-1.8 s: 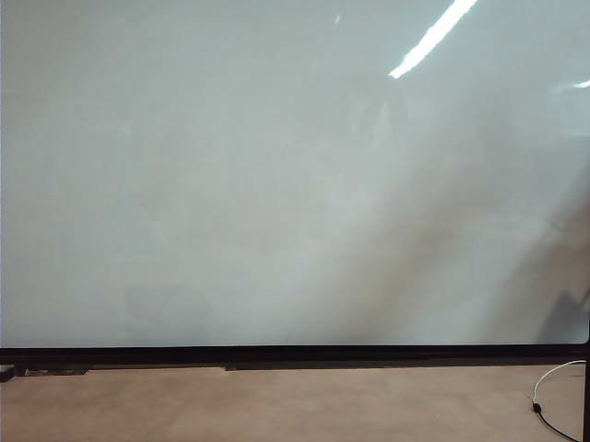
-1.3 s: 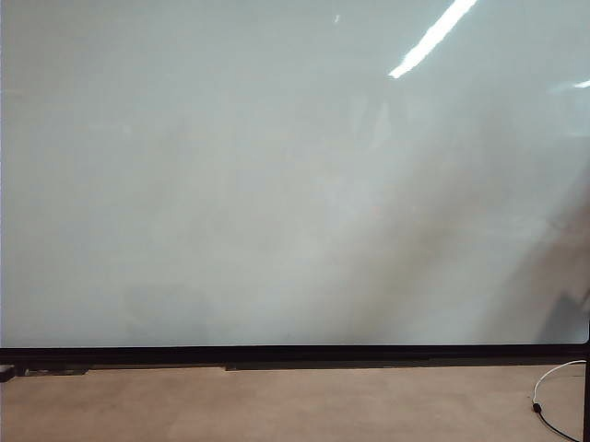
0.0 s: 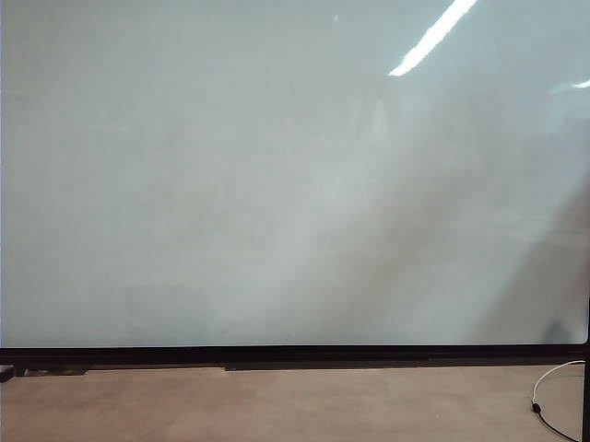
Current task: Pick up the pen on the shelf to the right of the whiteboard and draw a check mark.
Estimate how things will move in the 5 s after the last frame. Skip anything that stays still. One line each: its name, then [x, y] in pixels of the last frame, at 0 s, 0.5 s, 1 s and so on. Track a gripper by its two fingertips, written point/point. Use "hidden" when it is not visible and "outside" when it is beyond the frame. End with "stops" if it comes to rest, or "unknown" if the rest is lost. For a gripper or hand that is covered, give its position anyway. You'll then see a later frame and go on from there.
white marker pen with black tip: hidden hidden hidden [517, 105] [430, 132] [365, 149] [353, 150] [343, 152] [345, 154] [350, 161] [353, 174]
robot's right gripper: outside outside outside [531, 92]/[536, 94] [439, 120]/[443, 122] [381, 137]/[385, 138] [366, 137]/[370, 137] [349, 139]/[353, 141] [357, 142]/[362, 144] [362, 150]/[367, 152] [366, 163]/[370, 164]

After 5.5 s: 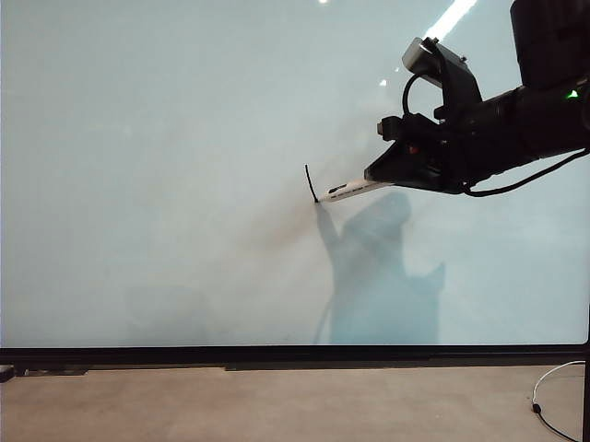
white marker pen with black tip: [358, 187] [368, 198] [370, 198] [373, 193] [376, 187] [380, 179] [383, 174] [391, 168] [399, 154] [406, 140] [416, 126]
robot's right gripper: [370, 175]/[375, 176] [379, 188]/[384, 190] [380, 185]/[385, 186] [383, 177]/[388, 178] [387, 171]/[392, 172] [391, 164]/[396, 164] [395, 155]/[400, 156] [403, 149]/[408, 149] [413, 129]/[418, 129] [417, 119]/[422, 119] [428, 103]/[433, 103]

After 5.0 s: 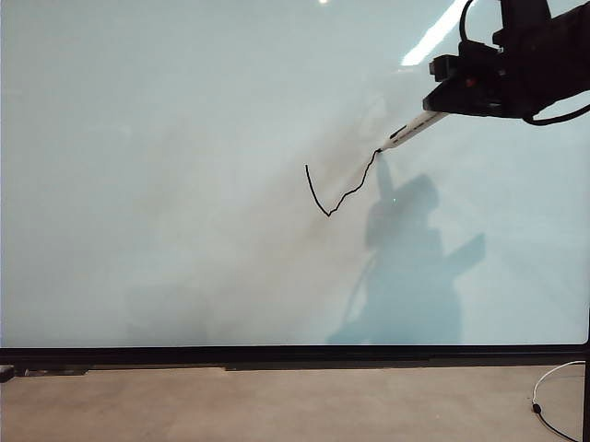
white marker pen with black tip: [417, 125] [425, 117] [432, 104] [457, 92] [493, 82] [531, 70] [569, 80] [583, 104] [584, 131] [585, 151] hidden
robot's right gripper: [429, 103]/[434, 103] [437, 93]/[442, 94] [444, 79]/[450, 79] [458, 69]/[464, 70] [508, 57]/[515, 58] [556, 38]/[562, 38] outside outside outside outside outside

